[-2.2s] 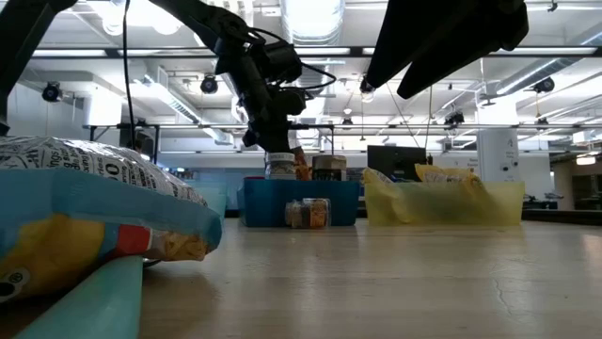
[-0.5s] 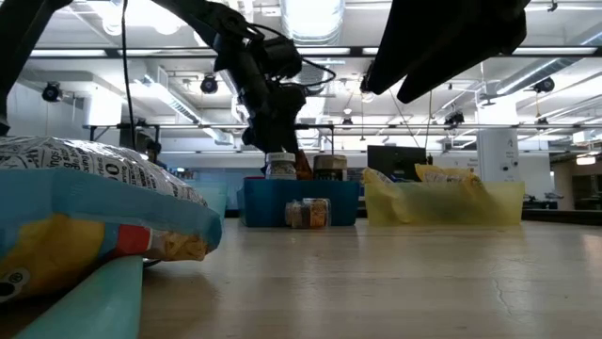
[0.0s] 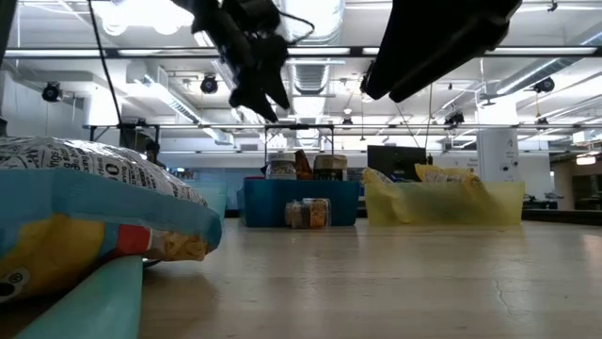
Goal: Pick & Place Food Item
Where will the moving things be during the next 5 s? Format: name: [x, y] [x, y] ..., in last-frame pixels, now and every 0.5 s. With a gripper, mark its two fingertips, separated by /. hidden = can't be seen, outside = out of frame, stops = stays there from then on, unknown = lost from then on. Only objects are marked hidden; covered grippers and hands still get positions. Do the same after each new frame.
small clear spice jar: [308, 214] [308, 214] [308, 214] [308, 214] [308, 214] [308, 214] [307, 214] [305, 215] [307, 194] [311, 160] [301, 132]
robot's left gripper: [277, 123]/[288, 110] [252, 84]/[254, 58] [221, 70]/[216, 40] [194, 54]/[184, 24] [191, 60]/[181, 30] [190, 60]/[181, 30] [191, 60]/[181, 30] [191, 60]/[181, 30] [190, 61]/[181, 31] [193, 73]/[186, 42] [210, 87]/[213, 43]
robot's right gripper: [372, 96]/[393, 100] [365, 102]/[374, 90] [326, 164]/[335, 145] [301, 179]/[307, 167] [303, 190]/[306, 180] [314, 205]/[315, 194] [308, 211]/[310, 200] [310, 234]/[310, 221] [310, 229]/[311, 220] [315, 190]/[316, 183] [307, 112]/[312, 103]

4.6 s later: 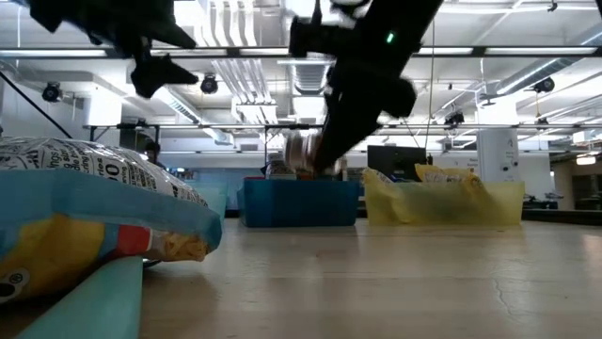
small clear spice jar: [312, 153] [298, 127] [284, 100] [276, 84] [274, 79] [271, 75] [267, 67] [255, 66] [240, 94] [240, 136] [245, 153]
robot's left gripper: [197, 80]/[193, 48] [210, 87]/[213, 42] [232, 97]/[240, 50] [265, 89]/[275, 38] [272, 97]/[283, 46] [273, 89]/[279, 60] [272, 86]/[277, 56] [251, 79]/[256, 52] [226, 96]/[234, 84] [232, 149]/[238, 146] [238, 165]/[244, 165]
robot's right gripper: [316, 170]/[317, 162] [302, 108]/[307, 99] [277, 100]/[285, 92] [275, 100]/[283, 91] [271, 96]/[279, 87] [272, 94]/[280, 85] [270, 91]/[280, 82] [268, 92]/[289, 79] [297, 104]/[318, 94] [325, 95]/[346, 92] [329, 88]/[351, 89]

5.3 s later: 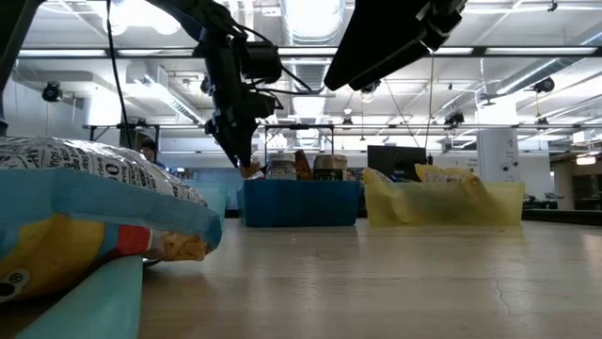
small clear spice jar: [247, 164] [249, 170] [251, 175] [252, 181] [253, 187] [254, 192] [254, 194] [253, 195] [250, 195] hidden hidden
robot's left gripper: [240, 166]/[246, 165] [241, 168]/[247, 167] [239, 176]/[245, 176] [242, 186]/[249, 185] [241, 184]/[248, 183] [246, 194]/[252, 194] [244, 196]/[250, 196] [242, 196]/[248, 197] [236, 201]/[241, 202] [236, 201]/[245, 202] [230, 189]/[241, 190]

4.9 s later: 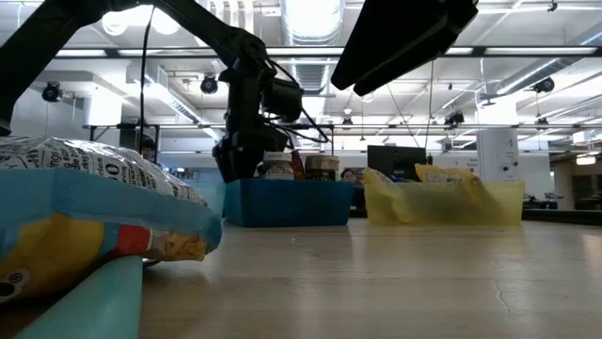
blue and white snack bag: [89, 215] [89, 215] [89, 215] [89, 215] [88, 214] [84, 213] [76, 206] [71, 205] [111, 190] [245, 108] [327, 62]
spoon with thick teal handle: [113, 282] [113, 282] [113, 282] [113, 282] [113, 282] [114, 282] [116, 282] [118, 282] [156, 283] [215, 285] [215, 285]
robot's left gripper: [231, 195]/[241, 196] [229, 160]/[241, 157] [195, 125]/[198, 109] [206, 70]/[196, 33] [183, 65]/[168, 26] [180, 73]/[165, 36] stops
robot's right gripper: [337, 86]/[357, 94] [339, 88]/[358, 95] [326, 65]/[355, 105] [293, 121]/[368, 177] [189, 94]/[274, 188] [124, 124]/[201, 237] [155, 157]/[185, 201] [171, 180]/[172, 181] [178, 105]/[178, 106] [237, 13]/[238, 14] outside

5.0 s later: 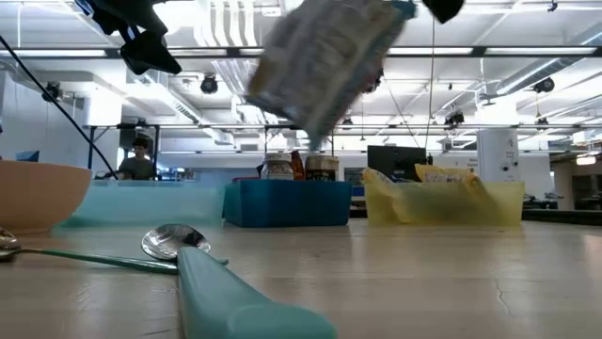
blue and white snack bag: [327, 62] [390, 66] [419, 73] [446, 107] [466, 127] [474, 164] [475, 173] stops
robot's left gripper: [180, 73]/[165, 36] [180, 73]/[165, 36] [180, 73]/[165, 36] [180, 73]/[165, 36] [180, 73]/[165, 36] [180, 73]/[165, 36] [180, 73]/[165, 36] [180, 73]/[165, 36] [181, 72]/[166, 35] [184, 84]/[197, 31] [137, 114]/[148, 45]
robot's right gripper: outside [377, 14]/[378, 14] [410, 28]/[410, 29] [436, 68]/[436, 68] [460, 100]/[460, 100] [462, 99]/[462, 99] [466, 127]/[467, 127] [421, 107]/[423, 108] [391, 99]/[406, 110] [356, 100]/[376, 107] [356, 88]/[375, 98]

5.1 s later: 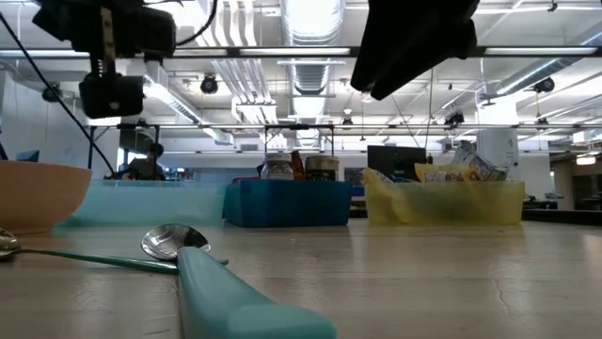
spoon with thick teal handle: [215, 285] [215, 285] [215, 285] [215, 285] [210, 276] [196, 251] [182, 227] [103, 207] [47, 271] [39, 273] [41, 273]
spoon with thin green handle: [96, 259] [96, 259] [96, 259] [96, 259] [94, 252] [88, 234] [82, 216] [103, 137] [99, 209] [89, 186] [80, 160]
robot's left gripper: [142, 98]/[140, 23] [72, 146]/[6, 85] [74, 173]/outside [74, 190]/outside [79, 250]/outside [75, 258]/outside [47, 260]/[45, 260] [50, 145]/[50, 145] [70, 210]/[70, 210] [66, 186]/[66, 186] [64, 150]/[64, 150]
robot's right gripper: [357, 88]/[375, 98] [358, 91]/[376, 100] [359, 93]/[376, 102] [377, 88]/[389, 99] [428, 57]/[424, 76] [425, 52]/[424, 74] [421, 45]/[421, 69] [326, 1]/[323, 20] outside [77, 48]/[152, 109] outside

